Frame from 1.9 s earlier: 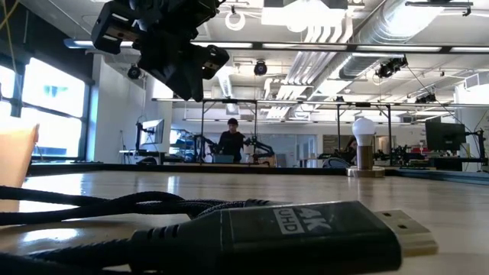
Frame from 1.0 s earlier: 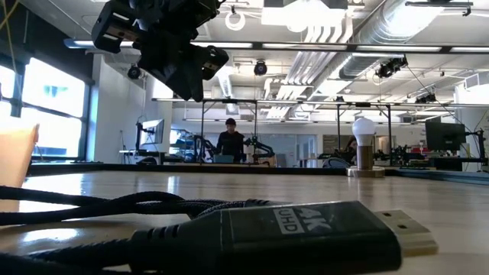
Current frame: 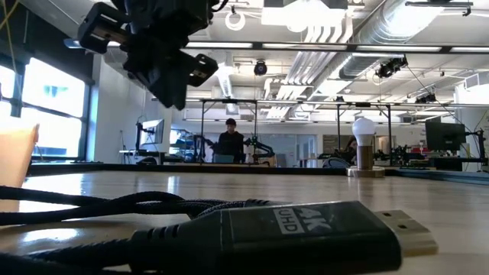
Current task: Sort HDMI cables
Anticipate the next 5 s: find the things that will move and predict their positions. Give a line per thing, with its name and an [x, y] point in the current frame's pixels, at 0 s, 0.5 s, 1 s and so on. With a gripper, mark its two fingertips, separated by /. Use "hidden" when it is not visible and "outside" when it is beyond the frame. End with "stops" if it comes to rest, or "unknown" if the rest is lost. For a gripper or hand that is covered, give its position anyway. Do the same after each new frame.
robot's left gripper: [180, 108]/[170, 106] [107, 76]/[90, 68] [144, 99]/[127, 93] [125, 136]/[110, 129] [117, 104]/[97, 93] [144, 111]/[91, 99] [171, 77]/[80, 17] [182, 116]/[100, 95] [185, 174]/[108, 168] [180, 178]/[106, 170] [172, 196]/[93, 186]

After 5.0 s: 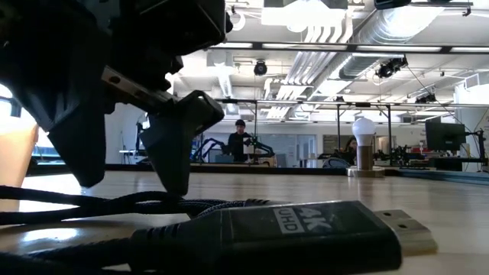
black braided HDMI cable: [206, 233] [219, 239] [226, 241] [227, 243] [182, 226] [115, 210] [73, 91] hidden hidden hidden hidden
robot's left gripper: [172, 196]/[93, 186] [171, 234]/[68, 217] [189, 228]/[85, 212] [192, 224]/[88, 209] [146, 245]/[134, 243] [142, 229]/[136, 228] [160, 127]/[155, 124] [117, 24]/[115, 22] outside outside outside

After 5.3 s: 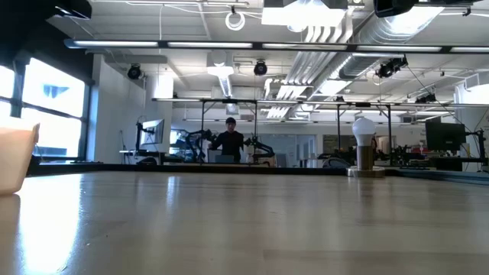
robot's left gripper: [1, 66]/outside [128, 24]/[105, 24] outside outside outside [91, 12]/[90, 12] [98, 20]/[98, 20] [114, 36]/[114, 36] [120, 60]/[120, 60] [119, 63]/[119, 63] [118, 63]/[118, 63]
robot's right gripper: outside outside outside outside outside [347, 23]/[347, 23] [361, 31]/[361, 31] [359, 59]/[359, 59] [360, 66]/[360, 66] [361, 85]/[361, 85] [367, 79]/[367, 79]

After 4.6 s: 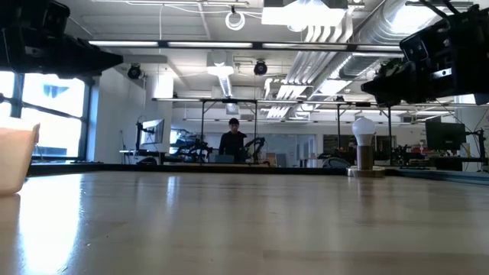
robot's left gripper: [119, 63]/[119, 63] [117, 64]/[117, 64] [116, 63]/[116, 63] [113, 63]/[113, 63] [112, 63]/[112, 63] [113, 63]/[113, 63] [114, 63]/[114, 63] [113, 63]/[113, 63] [113, 63]/[113, 63] [120, 50]/[120, 50] [118, 50]/[118, 50]
robot's right gripper: [362, 86]/[362, 86] [368, 79]/[368, 79] [369, 74]/[369, 74] [374, 78]/[374, 78] [388, 51]/[388, 51] [397, 41]/[397, 41] [389, 42]/[389, 42] [384, 42]/[384, 42] [384, 44]/[384, 44] [382, 60]/[382, 60] [382, 60]/[382, 60]

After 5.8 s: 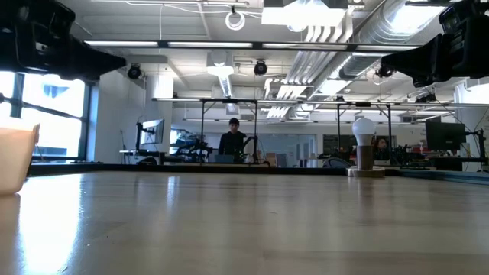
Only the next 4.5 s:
robot's left gripper: [122, 64]/[122, 64] [113, 62]/[113, 62] stops

